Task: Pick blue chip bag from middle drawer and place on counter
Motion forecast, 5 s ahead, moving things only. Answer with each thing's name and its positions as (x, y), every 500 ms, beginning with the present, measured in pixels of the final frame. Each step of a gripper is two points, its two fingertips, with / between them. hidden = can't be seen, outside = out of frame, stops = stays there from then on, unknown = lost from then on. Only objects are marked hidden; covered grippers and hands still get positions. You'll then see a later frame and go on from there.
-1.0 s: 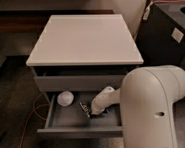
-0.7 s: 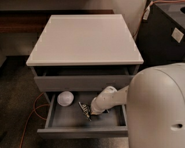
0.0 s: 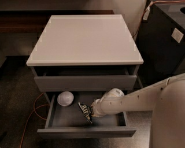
dark blue chip bag: (93, 111) (92, 111) (92, 112) (91, 111) (92, 108) (93, 104) (93, 101) (93, 97) (93, 94) (91, 82) (88, 71)
robot gripper with tan fingers: (92, 115)/(91, 109) (92, 116)/(91, 109) (91, 116)/(90, 110) (91, 116)/(90, 109) (92, 114)/(90, 107) (94, 109)/(92, 102) (96, 106)/(93, 98) (96, 103)/(93, 95) (97, 99)/(93, 91) (95, 88)/(91, 79) (92, 77)/(89, 68)

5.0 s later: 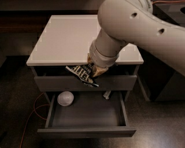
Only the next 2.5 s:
dark blue chip bag: (88, 71) (92, 59) (97, 46) (103, 36) (106, 34) (106, 41)
robot gripper with tan fingers: (92, 77)/(89, 68) (95, 65)/(92, 56) (100, 52)/(98, 43) (105, 42)/(103, 34) (108, 40)/(106, 32) (107, 44)/(105, 37)

